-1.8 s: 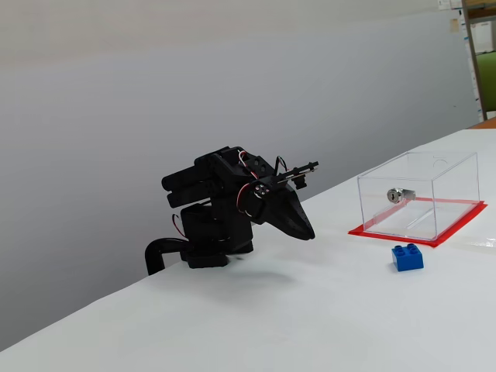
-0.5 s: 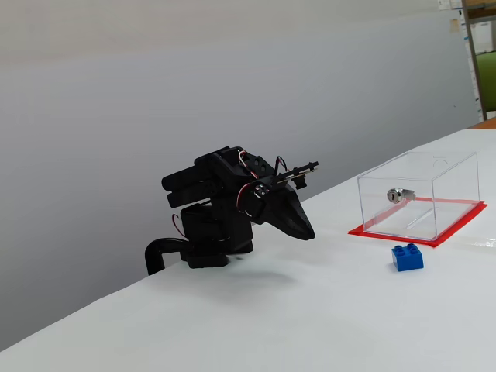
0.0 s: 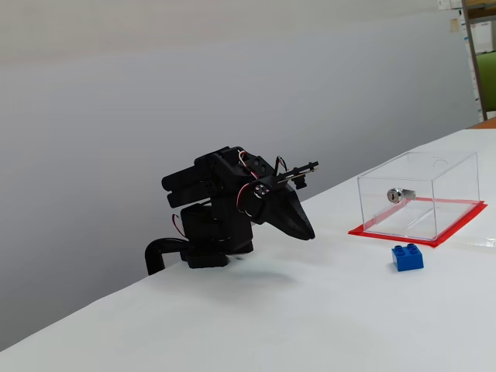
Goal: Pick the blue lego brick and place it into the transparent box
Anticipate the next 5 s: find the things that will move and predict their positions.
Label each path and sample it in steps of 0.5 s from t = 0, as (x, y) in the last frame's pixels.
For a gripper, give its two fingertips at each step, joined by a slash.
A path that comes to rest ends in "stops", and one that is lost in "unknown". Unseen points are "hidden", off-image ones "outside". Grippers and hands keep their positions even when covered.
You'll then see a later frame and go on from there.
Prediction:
black robot gripper: (308, 239)/(313, 236) (308, 239)/(313, 236) (308, 239)/(313, 236) (308, 239)/(313, 236) (308, 239)/(313, 236) (308, 239)/(313, 236) (308, 239)/(313, 236) (314, 235)/(319, 232) (320, 231)/(325, 229) (322, 222)/(326, 220) (322, 212)/(326, 210)

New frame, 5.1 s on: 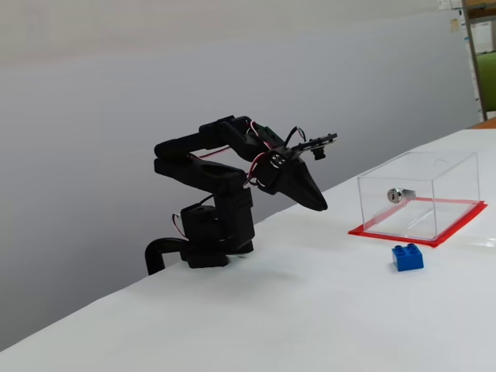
black robot gripper: (322, 210)/(326, 208) (341, 211)/(348, 205) (370, 209)/(364, 208) (374, 226)/(373, 220) (389, 239)/(387, 232) (406, 249)/(401, 241) (412, 250)/(404, 243) (412, 266)/(403, 257) stops

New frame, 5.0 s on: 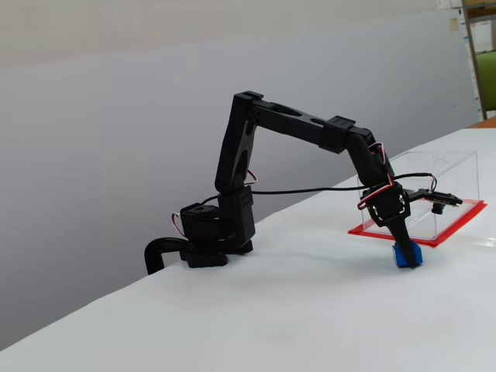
blue lego brick: (408, 255) (414, 209) (400, 168) (390, 139) (384, 119) (403, 120) (412, 128) (425, 202) (426, 221) stops
black robot gripper: (414, 267)/(407, 257) (422, 218)/(416, 211) (408, 175)/(402, 170) (399, 143)/(393, 140) (396, 120)/(386, 122) (416, 120)/(403, 124) (426, 130)/(412, 133) (434, 123)/(413, 136) (430, 125)/(413, 136) (421, 131)/(413, 136) (415, 130)/(411, 132)

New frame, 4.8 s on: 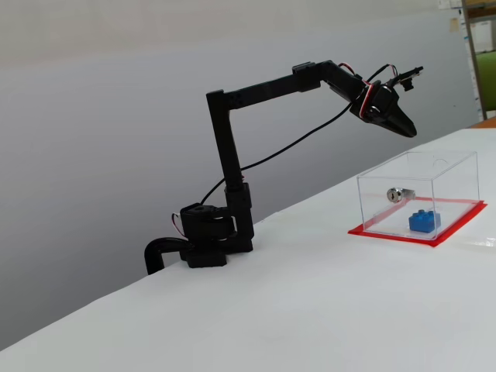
black robot gripper: (416, 134)/(412, 136) (413, 123)/(409, 125) (402, 116)/(399, 118) (364, 128)/(363, 128) (330, 155)/(333, 153) (317, 205)/(322, 202) (310, 231)/(316, 228) (307, 237)/(313, 235) stops

